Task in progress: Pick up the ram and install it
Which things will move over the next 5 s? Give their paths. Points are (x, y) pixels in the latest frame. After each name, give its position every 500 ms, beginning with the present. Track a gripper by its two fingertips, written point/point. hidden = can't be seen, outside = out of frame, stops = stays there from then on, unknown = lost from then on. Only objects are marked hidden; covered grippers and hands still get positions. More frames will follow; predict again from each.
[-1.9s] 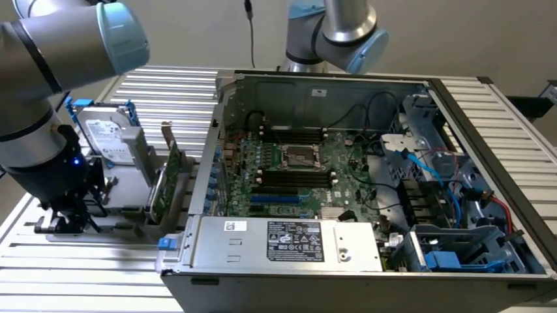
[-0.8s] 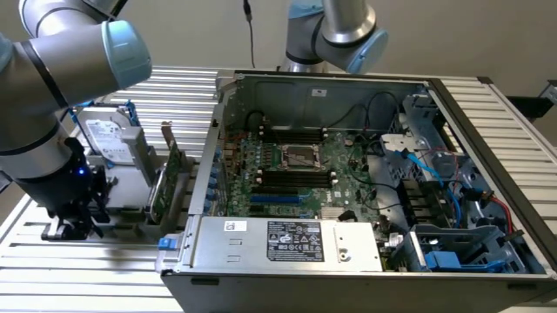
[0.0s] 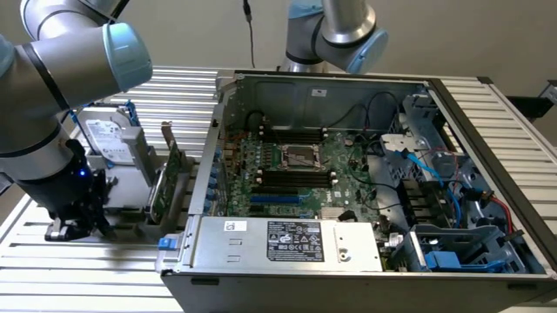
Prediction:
green RAM stick: (96, 229) (96, 229) (96, 229) (95, 228) (93, 226) (91, 224) (88, 220) (81, 214) (75, 205) (72, 197) (77, 190)
gripper: (101, 229)/(98, 237) (100, 232)/(99, 234) (100, 232)/(99, 234) (100, 232)/(99, 234) (100, 232)/(99, 234) (97, 229)/(96, 231) (92, 222)/(91, 224) (86, 214)/(85, 216) (80, 206)/(79, 208) (77, 197)/(76, 200) (81, 188)/(80, 191)

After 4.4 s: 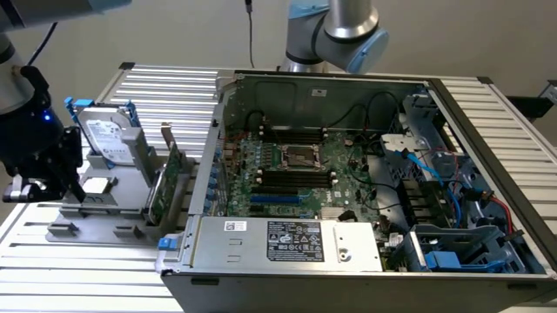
green RAM stick: (71, 198) (76, 192) (82, 185) (88, 178) (93, 171) (102, 163) (111, 155) (126, 148) (138, 142) (149, 135) (162, 130)
gripper: (77, 199)/(76, 201) (80, 190)/(79, 192) (88, 185)/(87, 188) (99, 182)/(98, 185) (104, 172)/(103, 174) (116, 161)/(115, 163) (129, 154)/(128, 156) (141, 148)/(140, 151) (152, 142)/(152, 144) (163, 136)/(162, 138) (173, 129)/(172, 131)

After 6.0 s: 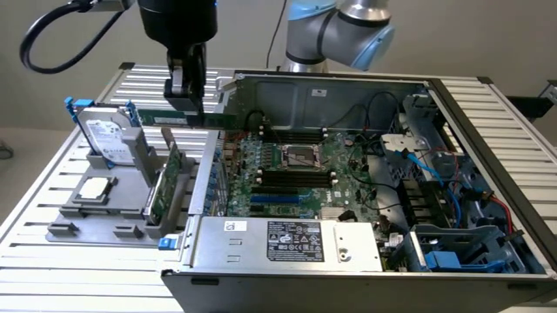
green RAM stick: (188, 120) (205, 118) (221, 115) (238, 113) (251, 112) (264, 110) (277, 109) (287, 107) (291, 105) (296, 103) (301, 101)
gripper: (200, 121)/(199, 123) (216, 118)/(216, 119) (232, 115)/(232, 117) (249, 114)/(249, 115) (265, 113)/(265, 115) (281, 112)/(282, 114) (289, 110)/(290, 112) (294, 107)/(295, 109) (299, 104)/(299, 106) (302, 102)/(303, 103) (307, 102)/(308, 103)

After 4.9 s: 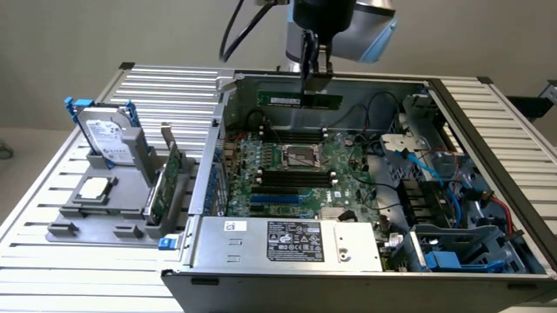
green RAM stick: (300, 101) (302, 104) (304, 106) (305, 109) (307, 112) (307, 112) (307, 112) (306, 115) (305, 121) (303, 126) (302, 130)
gripper: (306, 101)/(306, 103) (310, 104)/(310, 106) (311, 108)/(311, 109) (311, 112)/(312, 113) (312, 113)/(312, 114) (312, 113)/(312, 114) (312, 113)/(312, 114) (312, 114)/(312, 116) (310, 122)/(310, 124) (308, 127)/(309, 129) (308, 132)/(308, 133)

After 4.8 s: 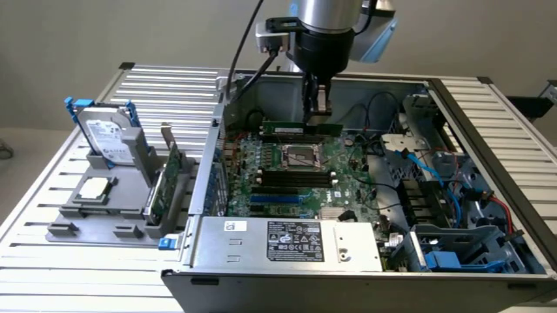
green RAM stick: (303, 129) (302, 133) (301, 137) (301, 140) (300, 145) (299, 150) (299, 157) (299, 161) (298, 164) (298, 166) (298, 169)
gripper: (308, 130)/(308, 132) (307, 134)/(308, 136) (307, 138)/(307, 139) (306, 142)/(306, 143) (305, 146)/(306, 147) (305, 150)/(305, 152) (305, 157)/(305, 158) (304, 161)/(305, 163) (304, 164)/(305, 166) (304, 167)/(304, 169) (304, 169)/(304, 171)

